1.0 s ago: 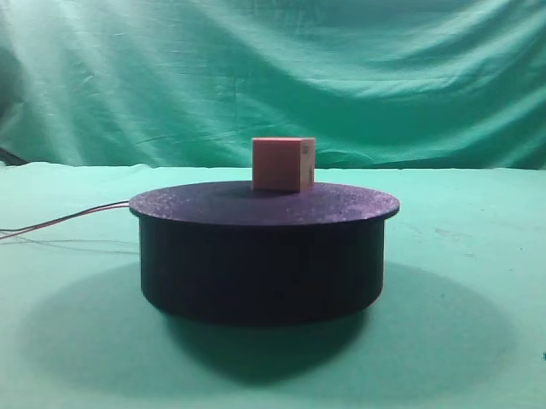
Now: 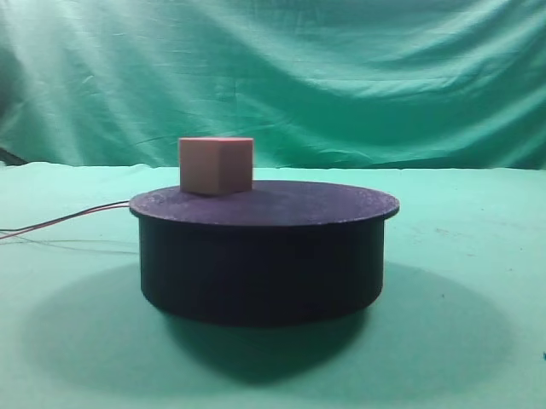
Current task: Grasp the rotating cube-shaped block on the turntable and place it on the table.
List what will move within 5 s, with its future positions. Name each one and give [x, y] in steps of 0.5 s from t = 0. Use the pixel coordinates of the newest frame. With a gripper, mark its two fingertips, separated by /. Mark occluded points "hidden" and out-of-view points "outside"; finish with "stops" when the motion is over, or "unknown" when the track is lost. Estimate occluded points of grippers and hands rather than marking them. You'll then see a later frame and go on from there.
red cube block: [216, 165] [200, 170] [214, 174] [256, 176] [300, 175] [326, 171] [340, 137] [424, 124] [516, 244] [508, 262] [508, 262]
robot gripper: outside outside outside outside [298, 49]/[435, 118] [282, 106]/[396, 147] [301, 126]/[373, 140] [404, 131]/[447, 131] [486, 222]/[542, 213] [456, 194]/[544, 187] outside

